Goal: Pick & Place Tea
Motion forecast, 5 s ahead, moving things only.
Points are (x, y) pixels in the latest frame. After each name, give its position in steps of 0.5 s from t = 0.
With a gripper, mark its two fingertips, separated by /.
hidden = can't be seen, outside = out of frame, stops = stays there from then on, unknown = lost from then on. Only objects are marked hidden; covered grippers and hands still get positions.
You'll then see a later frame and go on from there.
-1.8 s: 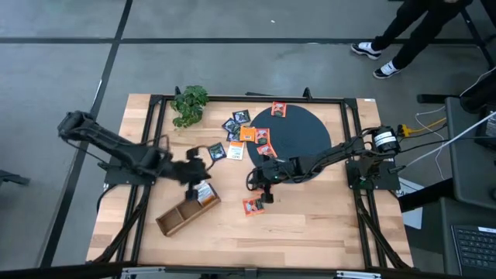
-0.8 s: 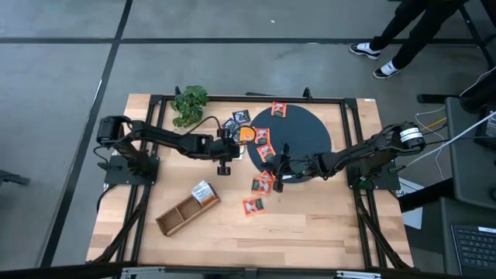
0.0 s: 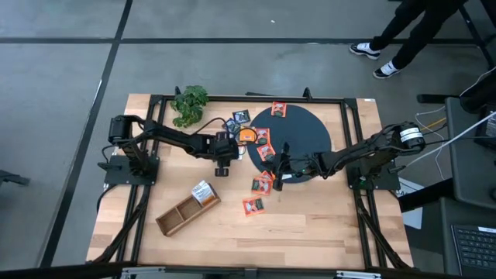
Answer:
white and orange tea packet: (236, 150) (236, 150) (236, 150) (235, 151) (231, 162) (229, 166) (228, 166) (229, 168) stops
robot's left gripper: (232, 152)/(232, 159) (231, 153)/(231, 160) (231, 157)/(231, 158) (230, 161)/(230, 161) (227, 171)/(227, 171) (229, 161)/(229, 161) (224, 163)/(224, 163) (225, 167)/(225, 167) (226, 169)/(226, 169) (229, 170)/(229, 170) (225, 171)/(225, 171)
robot's right gripper: (260, 165)/(260, 163) (259, 164)/(259, 163) (258, 164)/(258, 162) (259, 167)/(259, 166) (259, 167)/(259, 166) (258, 165)/(258, 164) (257, 163)/(257, 162) (245, 171)/(244, 165) (242, 169)/(241, 162) (243, 171)/(241, 165) (242, 174)/(241, 167)

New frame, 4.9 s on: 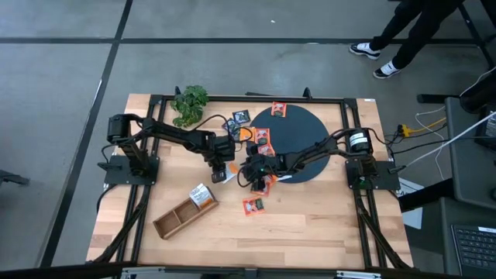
white and orange tea packet: (229, 172) (233, 173) (233, 172) (238, 166) (250, 146) (262, 128) (255, 126) (247, 124) (246, 124) (246, 123) (230, 130)
robot's left gripper: (225, 171)/(225, 171) (231, 173)/(231, 173) (231, 172)/(231, 172) (229, 165)/(229, 167) (239, 154)/(241, 159) (246, 130)/(248, 134) (242, 119)/(244, 121) (242, 122)/(243, 125) (242, 124)/(242, 126) (241, 126)/(242, 126) (225, 133)/(225, 133)
robot's right gripper: (243, 173)/(241, 167) (242, 174)/(240, 168) (241, 171)/(241, 171) (244, 165)/(244, 165) (260, 144)/(260, 143) (270, 129)/(270, 129) (261, 124)/(261, 124) (255, 124)/(255, 123) (255, 123)/(255, 122) (253, 127)/(255, 124) (253, 149)/(256, 141)

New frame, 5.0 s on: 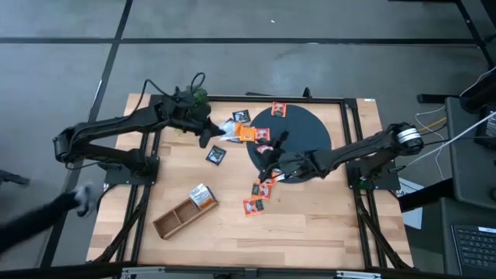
white and orange tea packet: (230, 130) (220, 150) (209, 169) (205, 186) hidden (203, 193) stops
robot's left gripper: (225, 133)/(225, 133) (213, 158)/(213, 158) (200, 174)/(200, 174) (197, 195)/(197, 196) (198, 196)/(198, 196) (196, 196)/(196, 196) (199, 195)/(199, 195) (199, 195)/(199, 195) (197, 193)/(199, 196) (207, 170)/(209, 173) (251, 156)/(252, 159)
robot's right gripper: (253, 149)/(256, 141) (267, 166)/(269, 157) (274, 166)/(278, 159) (274, 166)/(278, 159) (274, 168)/(278, 161) (274, 168)/(278, 161) (273, 167)/(276, 161) (273, 167)/(276, 161) (273, 167)/(276, 161) (273, 168)/(276, 161) (286, 175)/(291, 169)

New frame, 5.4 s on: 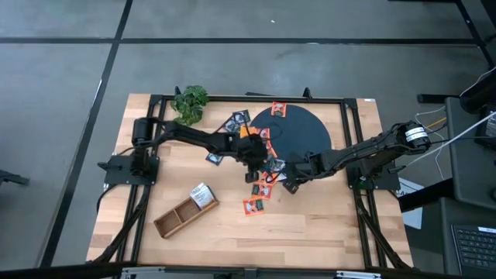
white and orange tea packet: (277, 175) (272, 174) (265, 171) (260, 168) (259, 168) (258, 168) (256, 169) (254, 169) (252, 170) (251, 170) (248, 167)
round dark mat: (289, 144) (289, 144) (288, 143) (284, 142) (283, 142) (282, 144) (280, 144) stops
orange tea packet: (248, 134) (248, 134) (247, 132) (245, 127) (245, 127) (244, 126) stops
red tea packet: (262, 136) (262, 136) (261, 135) (259, 131) (258, 131) (257, 131) stops
red tea packet: (267, 153) (267, 151) (264, 150) (260, 147) (259, 147) (257, 147) (255, 147) stops
dark blue tea packet: (276, 165) (274, 164) (267, 163) (262, 160) (261, 160) (259, 160) (257, 160) (256, 160) stops
robot's left gripper: (266, 166)/(266, 169) (262, 160)/(262, 163) (260, 161)/(260, 164) (253, 163)/(253, 166) (247, 159)/(248, 163) (248, 163)/(249, 166) (240, 160)/(241, 163) (240, 161)/(244, 166) (244, 164)/(248, 168) (245, 167)/(246, 168) (240, 162)/(241, 163)
robot's right gripper: (289, 176)/(293, 171) (287, 174)/(291, 170) (276, 173)/(277, 172) (268, 165)/(268, 165) (264, 169)/(265, 168) (262, 172)/(263, 172) (262, 172)/(262, 171) (261, 172)/(262, 171) (258, 171)/(259, 170) stops

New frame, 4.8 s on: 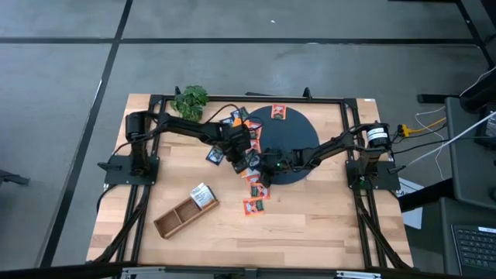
white and orange tea packet: (250, 170) (245, 162) (239, 154) (236, 155) (239, 152) (244, 144) (250, 142) (250, 142) (250, 147) (248, 149) (246, 151)
robot's left gripper: (244, 167)/(244, 167) (231, 156)/(231, 156) (230, 150)/(230, 150) (227, 155)/(227, 155) (232, 152)/(232, 152) (236, 144)/(236, 144) (243, 143)/(243, 143) (242, 143)/(242, 145) (235, 143)/(236, 146) stops
robot's right gripper: (257, 170)/(257, 170) (254, 169)/(255, 165) (250, 165)/(251, 161) (246, 163)/(247, 158) (244, 162)/(245, 157) (242, 155)/(242, 151) (242, 148)/(243, 144) (242, 147)/(242, 146) (244, 153)/(244, 152) (243, 161)/(243, 160) (239, 158)/(239, 157)

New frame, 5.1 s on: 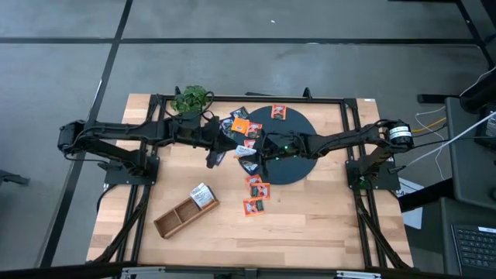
white and orange tea packet: (246, 151) (246, 152) (245, 150) (245, 150) (245, 150) (243, 151) (237, 154) (216, 163) (204, 176) (202, 186) (201, 193)
robot's left gripper: (238, 145)/(238, 147) (237, 147)/(236, 150) (238, 141)/(238, 147) (240, 142)/(239, 148) (243, 144)/(242, 149) (242, 149)/(242, 149) (235, 148)/(235, 148) (216, 161)/(216, 161) (201, 177)/(201, 177) (202, 190)/(202, 190) (201, 196)/(201, 196)
robot's right gripper: (239, 158)/(239, 157) (240, 159)/(240, 158) (239, 157)/(239, 156) (239, 156)/(239, 155) (239, 156)/(239, 155) (239, 156)/(239, 155) (244, 164)/(245, 160) (249, 166)/(250, 162) (247, 165)/(248, 161) stops

